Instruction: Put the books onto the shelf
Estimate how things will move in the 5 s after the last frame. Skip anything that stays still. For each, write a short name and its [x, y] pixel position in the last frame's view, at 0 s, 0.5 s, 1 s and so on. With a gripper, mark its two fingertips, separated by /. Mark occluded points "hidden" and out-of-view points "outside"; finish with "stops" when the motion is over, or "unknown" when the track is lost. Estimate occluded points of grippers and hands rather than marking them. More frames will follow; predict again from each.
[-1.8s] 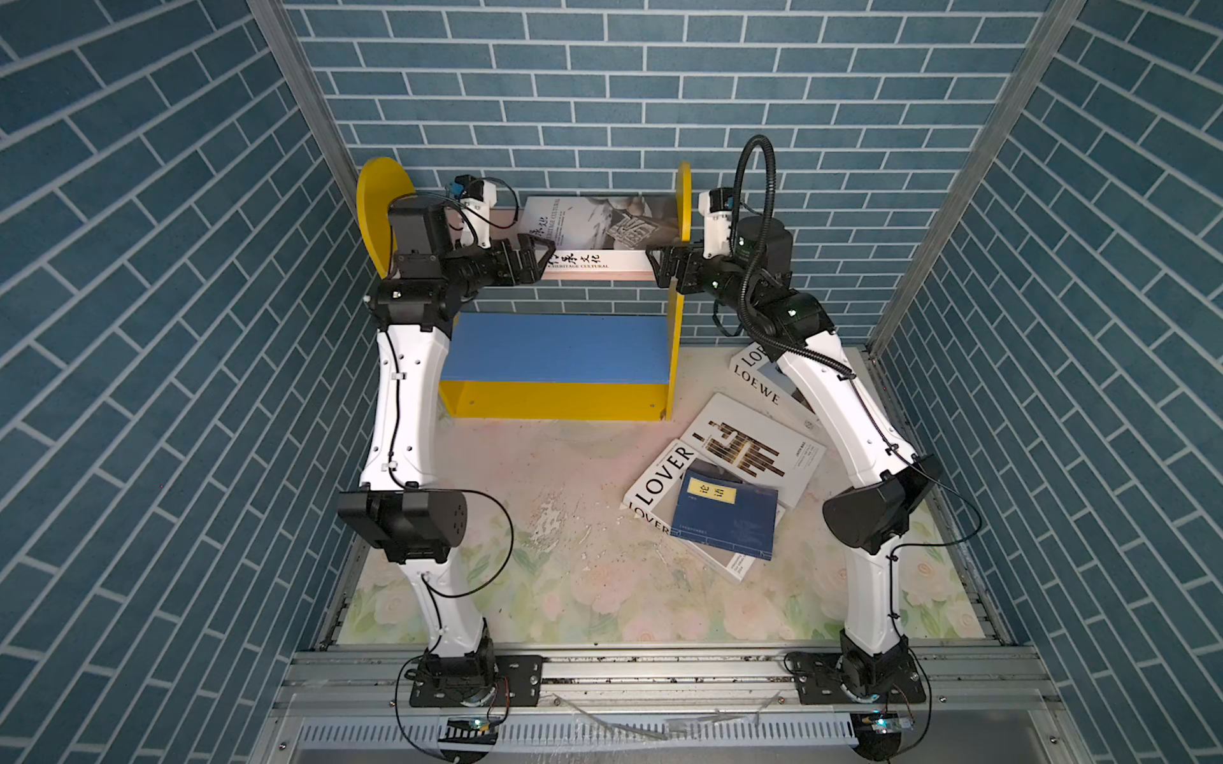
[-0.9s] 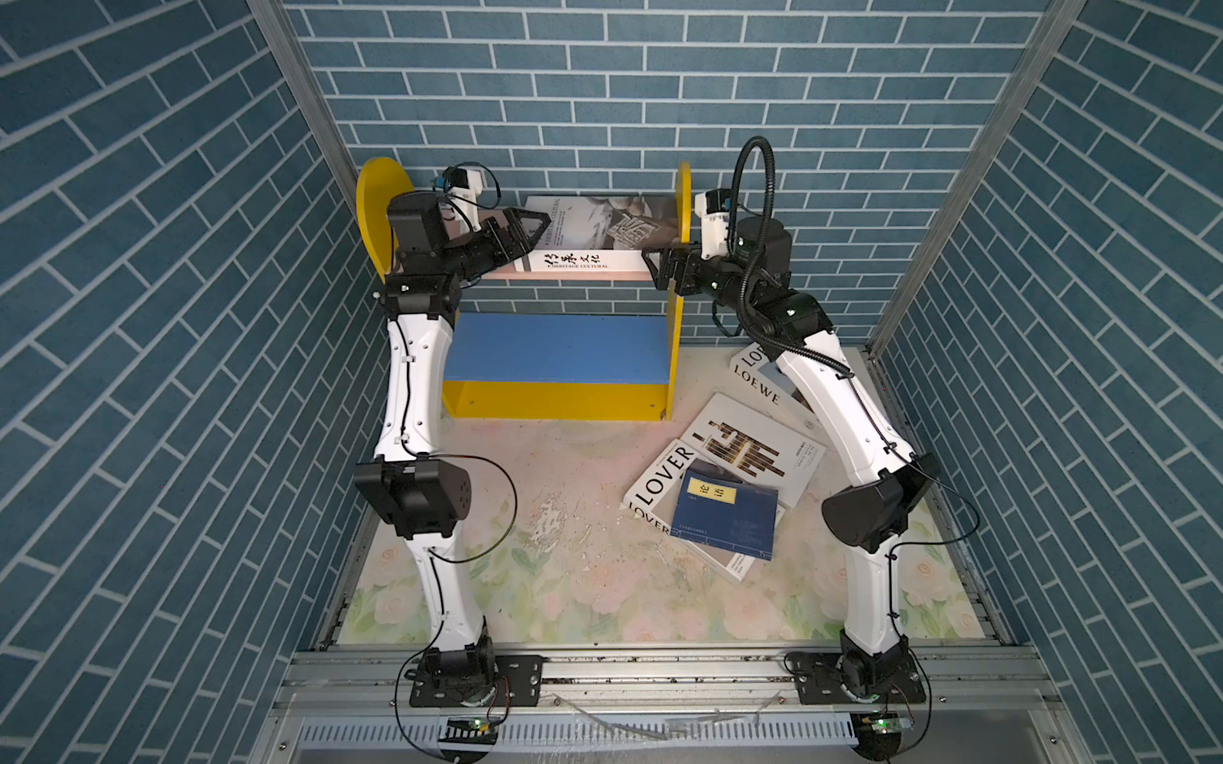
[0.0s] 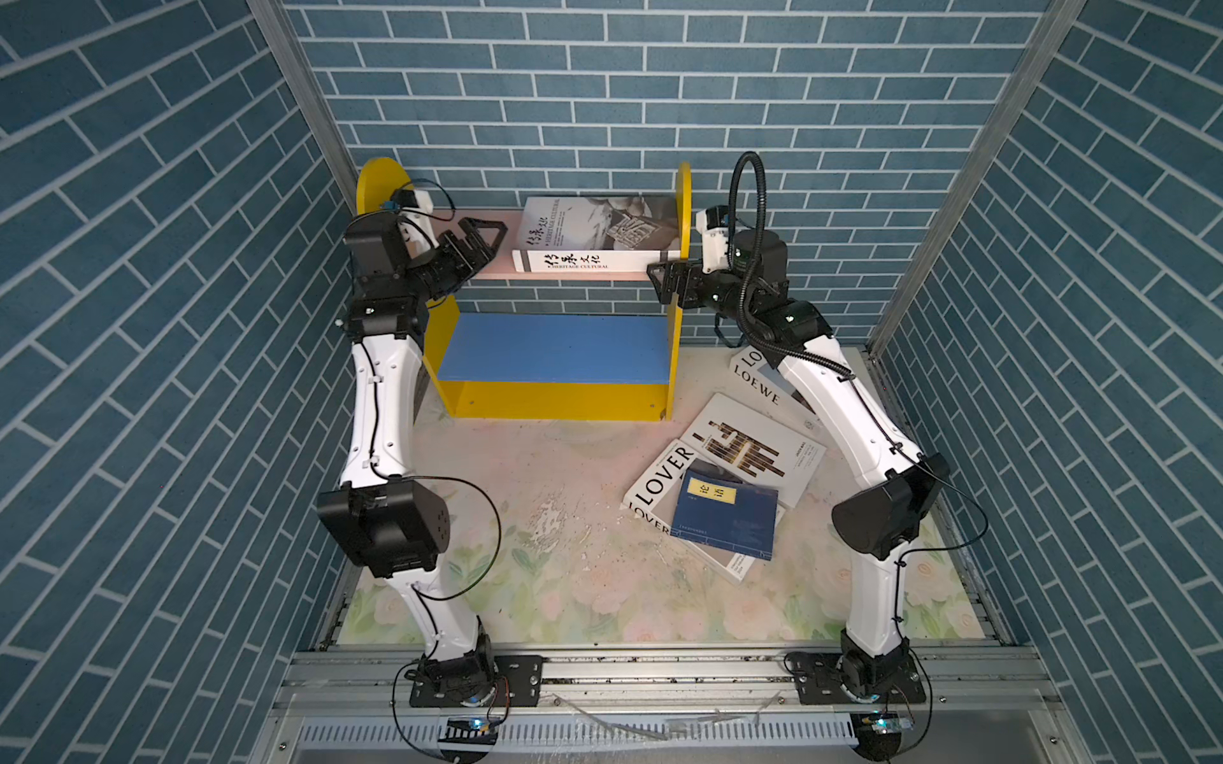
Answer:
robot's left gripper: [476, 251]/[503, 226] [464, 271]/[490, 249] [464, 350]/[491, 322] [559, 505]/[594, 479] [633, 547]/[671, 523] [671, 540]/[698, 516] [686, 531]/[705, 513] [672, 516]/[696, 499] [657, 525]/[686, 506] [665, 527]/[692, 508] [677, 520]/[697, 504]
robot's right gripper: [648, 268]/[690, 265] [710, 296]/[756, 303] [743, 374]/[786, 393] [767, 480]/[808, 499] [740, 503]/[780, 518] [723, 495]/[759, 506] [714, 491]/[745, 501] [714, 489]/[745, 499] [710, 467]/[743, 477] [705, 488]/[738, 496] [696, 483]/[728, 490]

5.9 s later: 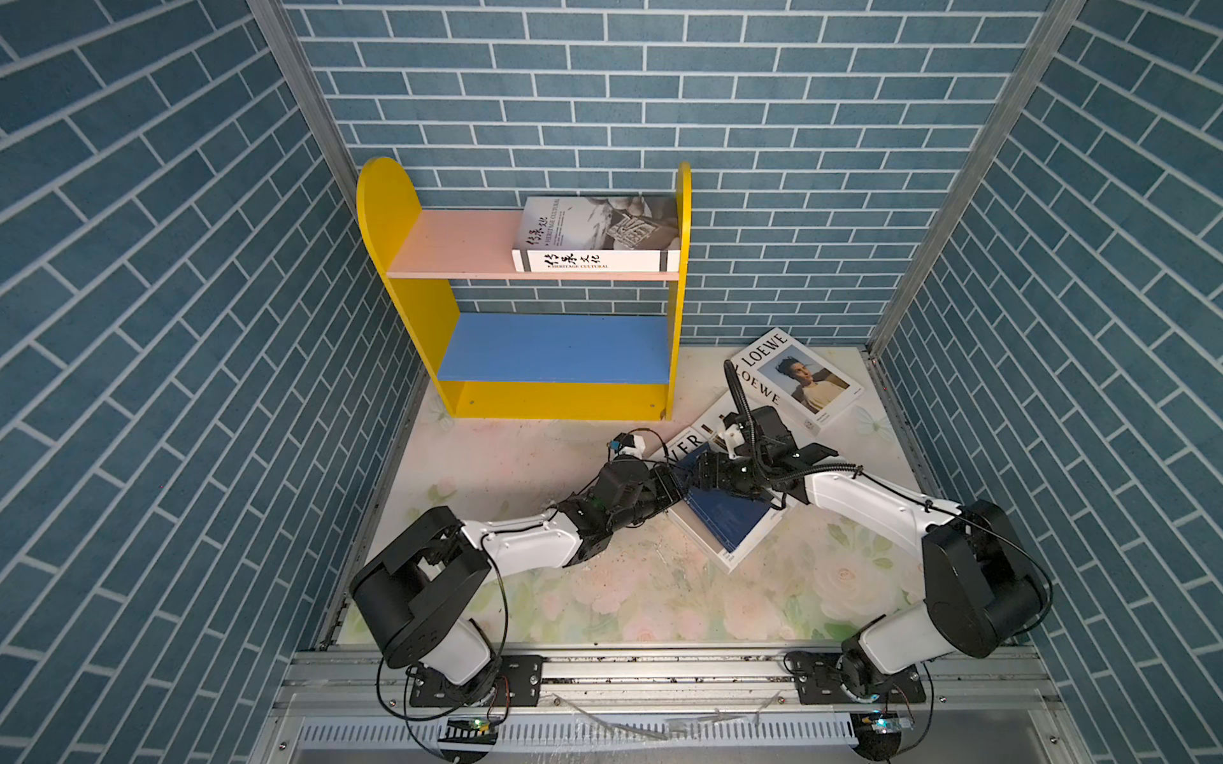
dark blue book with yellow label: [722, 499] [724, 500] [721, 499] [719, 499] [708, 503] [695, 506] [680, 499] [629, 491] [583, 516] stops
robot's left gripper: [673, 487]/[693, 474] [680, 478]/[698, 466] [652, 501]/[673, 486] [640, 511]/[664, 494] [641, 520]/[667, 503] [661, 519]/[680, 504] [665, 499]/[672, 494] [605, 484]/[608, 481] [554, 522]/[573, 503] [567, 515]/[600, 491] [639, 528]/[672, 503]
robot's right gripper: [686, 478]/[717, 485] [688, 470]/[719, 478] [700, 464]/[733, 474] [702, 467]/[741, 476] [691, 475]/[729, 481] [677, 483]/[713, 488] [668, 484]/[702, 489] [646, 458]/[679, 463] [657, 440]/[693, 446] [704, 440]/[742, 450] [712, 486]/[747, 494]

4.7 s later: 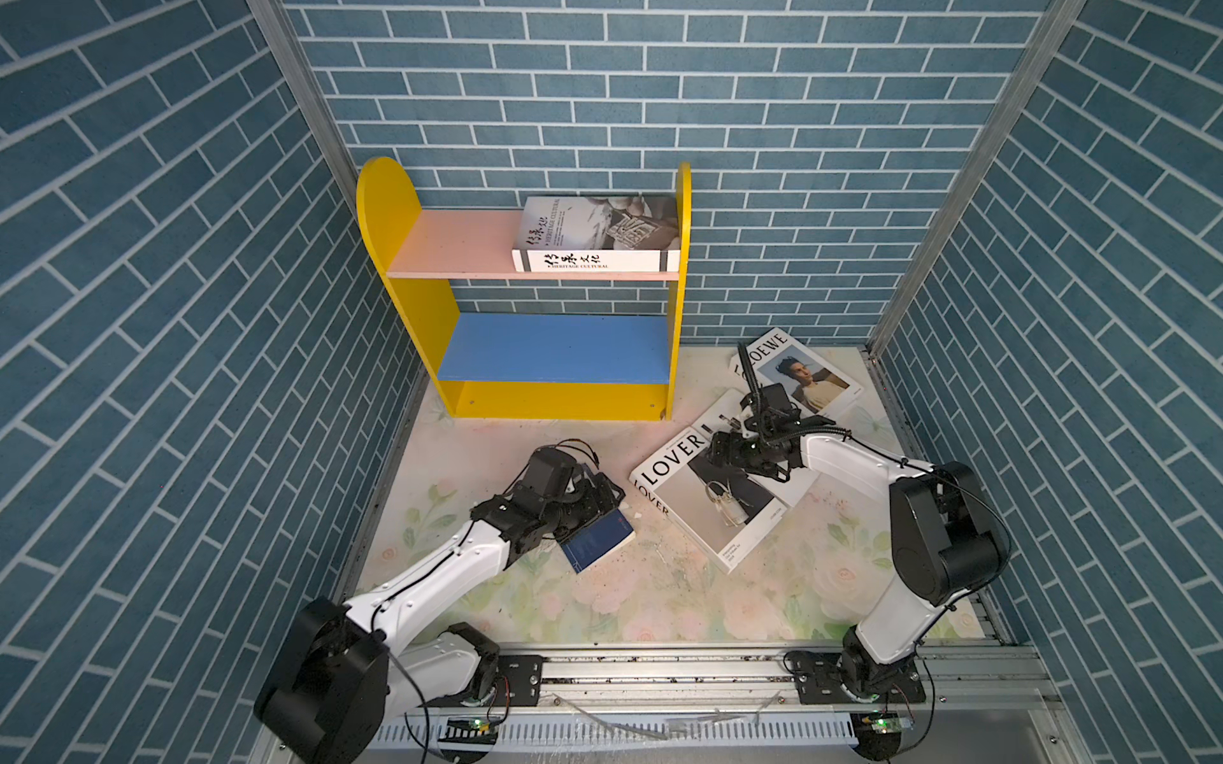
LOVER book: [711, 493] [707, 502] [705, 502] [678, 502] [641, 502] [624, 509] [623, 501] [615, 464] [563, 406] [542, 369] [539, 347]
robot's left gripper: [591, 519]/[624, 495] [659, 527]/[692, 502] [672, 525]/[708, 505] [646, 525]/[686, 508] [617, 530]/[656, 511] [606, 534]/[634, 515] [611, 526]/[624, 515] [610, 502]/[621, 492] [552, 433]/[559, 421] [552, 405]/[559, 391] [550, 375]/[555, 361]
robot's right gripper: [707, 458]/[745, 466] [712, 494]/[746, 502] [713, 493]/[744, 502] [685, 494]/[715, 501] [644, 492]/[672, 496] [632, 501]/[659, 505] [631, 493]/[658, 499] [659, 438]/[685, 452] [681, 394]/[695, 420] [664, 384]/[674, 411] [679, 375]/[694, 404]

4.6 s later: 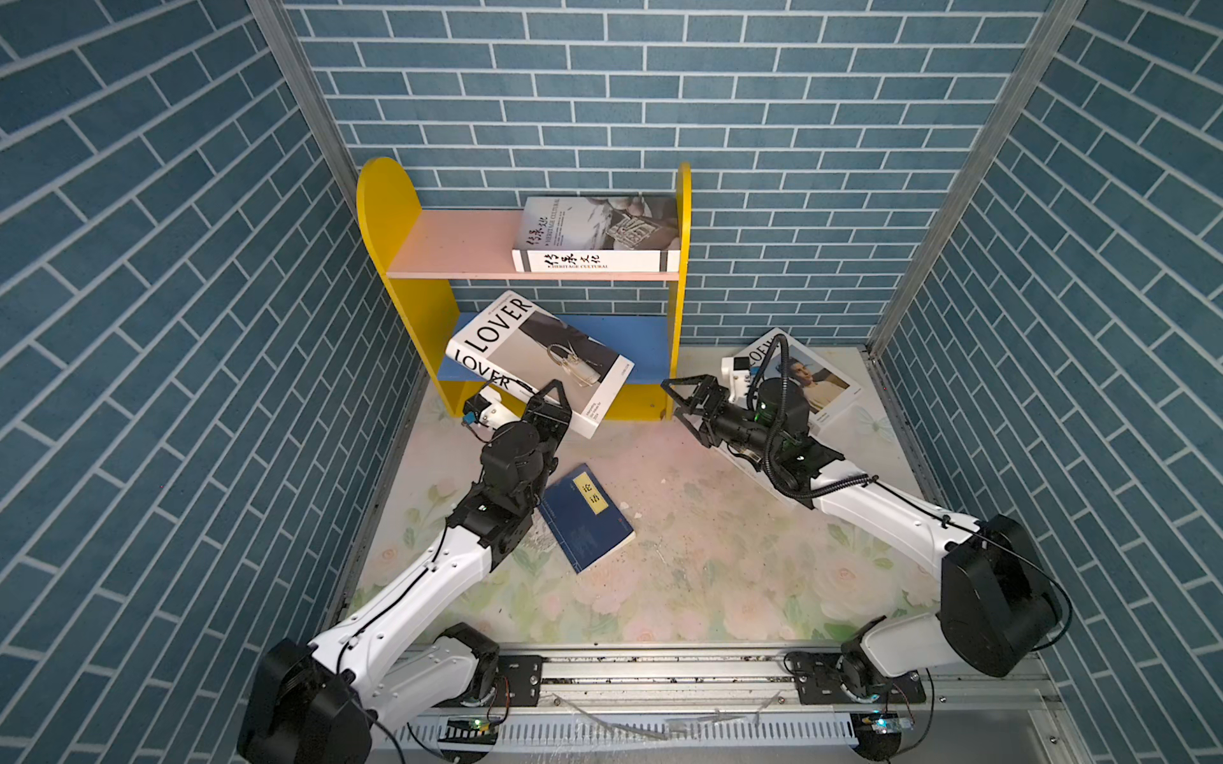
LOVER book: [541, 361] [542, 340] [558, 324] [582, 327] [599, 341] [601, 353] [604, 358] [604, 350] stops
robot's left gripper: [551, 396]/[558, 382] [550, 370]/[554, 355] [571, 345]/[575, 331] [596, 345]/[599, 331] [620, 370]/[629, 338] [626, 385]/[644, 347] [624, 396]/[645, 359] [625, 383]/[642, 349] [617, 373]/[634, 341] [561, 368]/[584, 338] [527, 380]/[544, 359]
robot's right gripper: [665, 382]/[677, 410] [685, 366]/[700, 395] [690, 354]/[707, 383] [716, 353]/[735, 383] [726, 352]/[744, 383] [720, 353]/[738, 383] [713, 360]/[733, 390] [708, 353]/[728, 382] [702, 350]/[723, 379] [688, 345]/[710, 371] [684, 354]/[710, 378]

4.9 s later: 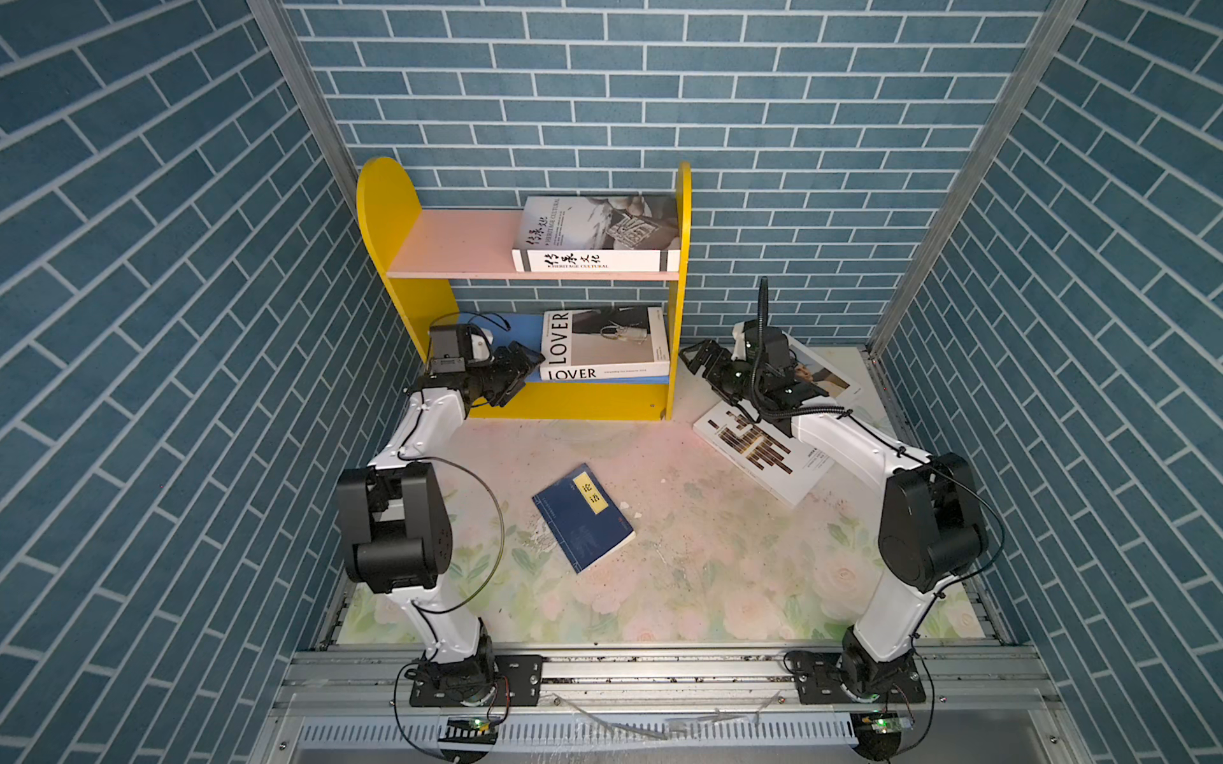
robot's left gripper: [525, 381]/[544, 357] [539, 362]/[550, 348] stops

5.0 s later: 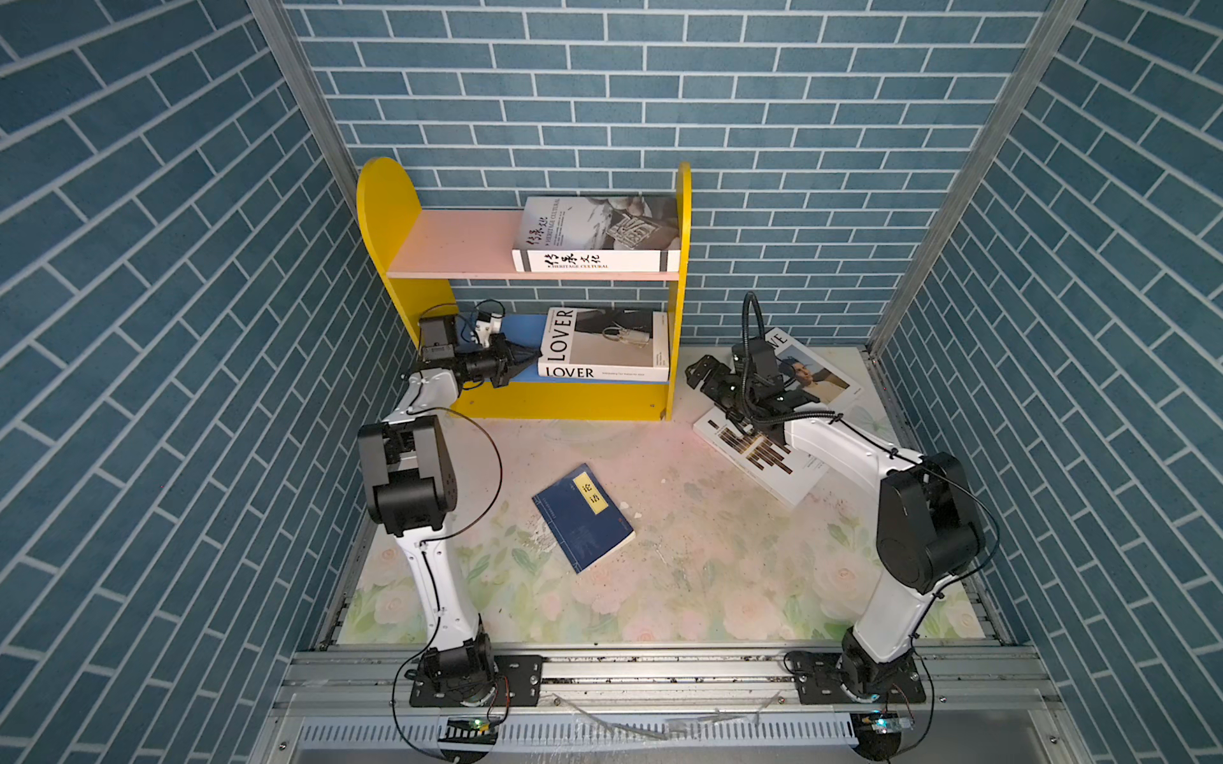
white book with brown bar pattern: [766, 445] [766, 445] [766, 445] [766, 445] [766, 445] [766, 445] [766, 445] [766, 445] [758, 448] [737, 457] [716, 465]
robot's left gripper: [539, 353]/[539, 352] [535, 350]/[535, 350] [540, 350]/[540, 349] [543, 352]/[543, 351] [543, 356]/[544, 354] [537, 363]/[544, 345] [522, 366]/[537, 345] [568, 427]/[596, 410] [552, 458]/[586, 440] [539, 471]/[575, 450] [561, 492]/[595, 465]
robot's right gripper: [687, 370]/[718, 395] [687, 370]/[718, 395] [687, 370]/[718, 395] [688, 370]/[719, 395] [688, 370]/[719, 396] [688, 374]/[720, 398] [735, 385]/[769, 413] [769, 389]/[806, 412] [746, 389]/[784, 401] [742, 413]/[778, 424] [712, 433]/[746, 444]

